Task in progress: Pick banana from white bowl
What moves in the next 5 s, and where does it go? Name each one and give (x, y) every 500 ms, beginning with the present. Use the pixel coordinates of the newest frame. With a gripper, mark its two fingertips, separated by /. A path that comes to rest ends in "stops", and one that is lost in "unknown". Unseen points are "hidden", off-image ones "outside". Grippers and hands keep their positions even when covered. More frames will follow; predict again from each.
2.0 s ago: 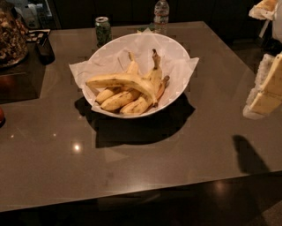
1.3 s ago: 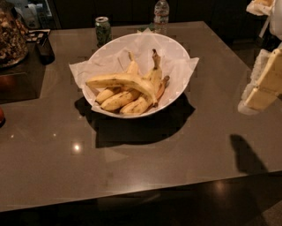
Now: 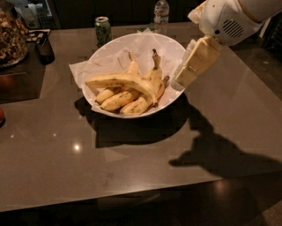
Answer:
long curved yellow banana: (125, 83) (125, 83) (125, 83) (125, 83) (125, 83) (125, 84) (125, 83) (124, 77) (124, 75) (124, 75) (124, 80)
robot gripper with yellow fingers: (176, 87)/(190, 17) (147, 80)/(162, 20) (134, 75)/(149, 18) (131, 81)/(147, 27) (121, 87)/(139, 40) (120, 88)/(136, 46) (119, 82)/(128, 60) (121, 77)/(126, 66) (122, 75)/(125, 68) (122, 75)/(126, 67) (121, 80)/(130, 57)

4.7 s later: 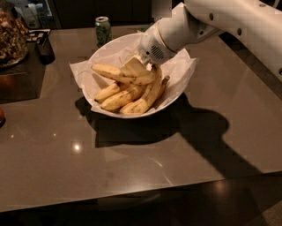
long curved yellow banana: (124, 75) (123, 82) (123, 85) (123, 85) (123, 85) (123, 85) (123, 85) (123, 85) (122, 84) (124, 81) (134, 72)
dark-stemmed yellow banana: (148, 91) (151, 91) (152, 91) (152, 90) (152, 90) (152, 90) (152, 90) (152, 90) (154, 93) (157, 95) (156, 95)
orange-tinted banana: (150, 98) (148, 98) (147, 98) (147, 98) (147, 98) (147, 98) (147, 98) (147, 98) (145, 97) stops
robot gripper with yellow fingers: (123, 75)/(126, 66) (120, 82)/(132, 52) (116, 87)/(133, 46) (110, 88)/(129, 43) (106, 84)/(123, 39) (109, 92)/(125, 46) (112, 98)/(126, 54) (113, 102)/(126, 59) (115, 96)/(123, 68) (119, 88)/(123, 73) (128, 79)/(132, 64)

